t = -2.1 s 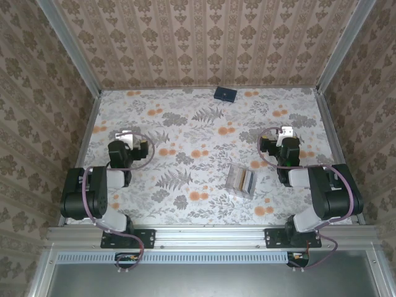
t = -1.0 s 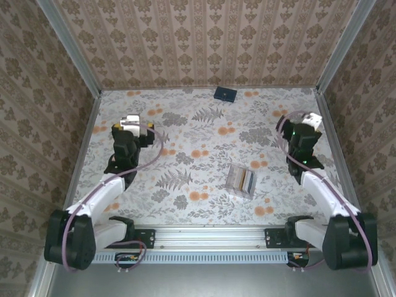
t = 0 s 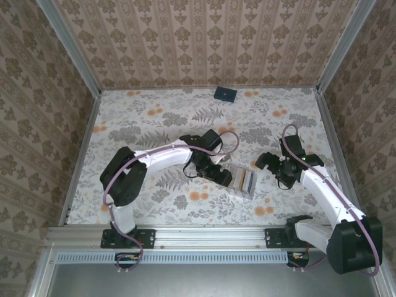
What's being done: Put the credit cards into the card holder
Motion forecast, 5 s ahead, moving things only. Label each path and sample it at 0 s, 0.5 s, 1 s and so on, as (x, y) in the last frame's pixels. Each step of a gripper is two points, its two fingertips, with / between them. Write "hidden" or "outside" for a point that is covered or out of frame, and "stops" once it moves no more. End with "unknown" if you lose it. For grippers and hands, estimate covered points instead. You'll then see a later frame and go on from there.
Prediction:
clear plastic card tray: (241, 181) (239, 180) (223, 173) (187, 157) stops
navy blue card holder: (225, 94) (225, 94) (225, 94) (225, 94) (225, 94) (225, 94) (223, 94) (219, 94) (217, 97) (224, 124) (235, 149)
orange credit card: (242, 179) (240, 179) (224, 171) (187, 155) stops
robot's left gripper: (213, 180)/(227, 185) (225, 178)/(229, 179) (210, 169)/(210, 169) (173, 155)/(173, 155) (166, 153)/(176, 149) (159, 154)/(169, 149) (158, 154)/(169, 150) (159, 155)/(169, 151) (158, 158)/(169, 153) (166, 152)/(176, 148) (167, 151)/(178, 148)
robot's right gripper: (260, 165)/(278, 178) (260, 163)/(278, 176) (257, 149)/(274, 161) (231, 109)/(245, 114) (221, 93)/(233, 95) (232, 85)/(240, 92) (228, 90)/(232, 96) (226, 93)/(228, 97) (224, 99)/(224, 99) (234, 118)/(234, 118) (244, 151)/(248, 156)

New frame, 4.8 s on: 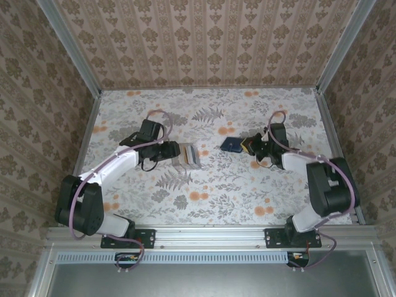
navy blue card holder: (233, 145) (238, 156) (240, 160) (239, 160) (239, 161) (234, 165) (226, 170) (217, 177) (212, 177) (209, 174) (208, 171)
robot's left gripper: (166, 154)/(177, 151) (166, 145)/(177, 144) (164, 147)/(176, 145) (162, 150)/(174, 149) (165, 150)/(178, 149) (166, 148)/(178, 148) (173, 165)/(185, 166) (203, 178)/(210, 179) (199, 173)/(206, 174) (205, 174)/(205, 174) (204, 166)/(204, 165)
robot's right gripper: (242, 144)/(242, 144) (251, 159)/(261, 165) (238, 161)/(249, 163) (238, 163)/(245, 163) (240, 167)/(251, 166) (240, 169)/(244, 168) (231, 183)/(232, 180) (222, 184)/(222, 181) (221, 180)/(221, 178) (215, 181)/(220, 165) (209, 163)/(216, 159)

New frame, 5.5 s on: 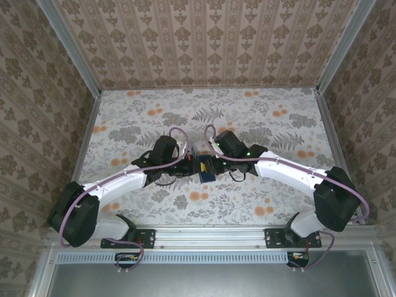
navy blue card holder: (207, 168) (206, 166) (206, 166) (209, 165) (209, 165) (207, 167) (207, 167) (211, 172) (214, 172) (218, 176) (221, 180)
robot's left gripper: (203, 169)/(203, 169) (202, 165)/(202, 165) (204, 166)/(204, 166) (207, 166)/(207, 165) (206, 165)/(207, 165) (205, 167)/(205, 167) (204, 167)/(204, 167) (207, 174)/(208, 174) (210, 172)/(211, 172) (206, 174)/(214, 172) (208, 169)/(217, 167)
robot's right gripper: (207, 167)/(213, 165) (220, 167)/(221, 166) (209, 171)/(217, 169) (210, 163)/(216, 160) (210, 163)/(216, 161) (208, 166)/(214, 165) (224, 168)/(224, 168) (223, 164)/(233, 162) (223, 176)/(229, 176) (229, 172)/(230, 172) (230, 176)/(230, 176)

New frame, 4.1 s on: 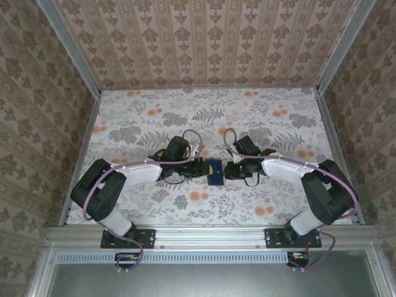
navy blue card holder: (215, 172) (218, 177) (222, 181) (228, 186) (235, 186) (235, 186) (233, 186) (231, 186) (229, 186) (227, 185) (223, 185)
robot's left gripper: (211, 172)/(211, 172) (206, 171)/(215, 169) (208, 169)/(217, 167) (206, 179)/(216, 179) (210, 181)/(220, 182) (219, 178)/(219, 178) (213, 172)/(213, 172) (215, 174)/(215, 174) (213, 173)/(213, 173) (209, 174)/(215, 172) (211, 176)/(216, 175)
robot's right gripper: (226, 175)/(228, 175) (231, 173)/(231, 173) (230, 176)/(230, 176) (243, 183)/(243, 183) (258, 184)/(258, 184) (255, 184)/(256, 184) (242, 174)/(253, 174) (217, 187)/(230, 184) (218, 187)/(227, 186) (218, 187)/(225, 186) (218, 186)/(223, 185)

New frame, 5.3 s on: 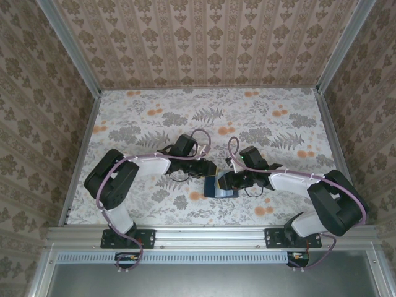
clear plastic card tray: hidden hidden hidden hidden (186, 157) (186, 157) (186, 157) hidden hidden hidden (196, 155)
orange credit card: hidden hidden hidden hidden hidden (186, 155) hidden hidden hidden hidden (197, 156)
robot's left gripper: (212, 175)/(217, 174) (213, 175)/(213, 175) (213, 175)/(213, 175) (211, 175)/(213, 175) (199, 163)/(205, 162) (169, 157)/(178, 154) (156, 160)/(167, 156) (146, 160)/(155, 154) (147, 159)/(157, 153) (147, 162)/(157, 155) (156, 162)/(166, 157)
robot's right gripper: (217, 186)/(222, 185) (219, 184)/(225, 184) (226, 181)/(237, 181) (226, 181)/(230, 181) (214, 183)/(220, 183) (204, 190)/(210, 189) (192, 161)/(205, 157) (175, 156)/(193, 149) (185, 153)/(200, 145) (191, 149)/(197, 146) (194, 147)/(194, 147)

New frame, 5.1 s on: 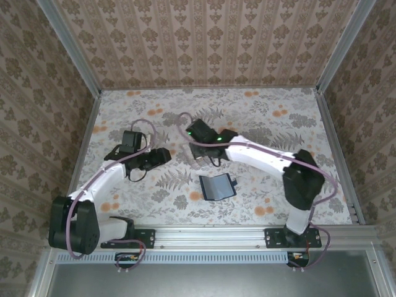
navy blue card holder: (218, 187) (218, 187) (217, 187) (215, 187) (213, 186) (211, 184) (210, 182) (208, 182) stops
orange credit card: (197, 156) (218, 174) (221, 180) (220, 183) (218, 183) (216, 181) (213, 180) (210, 179) (208, 180) stops
robot's left gripper: (160, 162)/(170, 158) (188, 174)/(197, 174) (197, 184)/(200, 184) (197, 183)/(197, 183) (196, 181)/(197, 181) (193, 179)/(197, 178) (192, 180)/(194, 179) (189, 182)/(193, 181) (190, 182)/(190, 182) stops
robot's right gripper: (199, 146)/(200, 146) (225, 167)/(225, 167) (226, 181)/(226, 181) (225, 181)/(225, 182) (223, 180)/(223, 180) (220, 178)/(220, 178) (218, 176)/(218, 176) (216, 176)/(216, 176) (213, 180)/(214, 180) (212, 182)/(212, 182) (210, 181)/(210, 181)

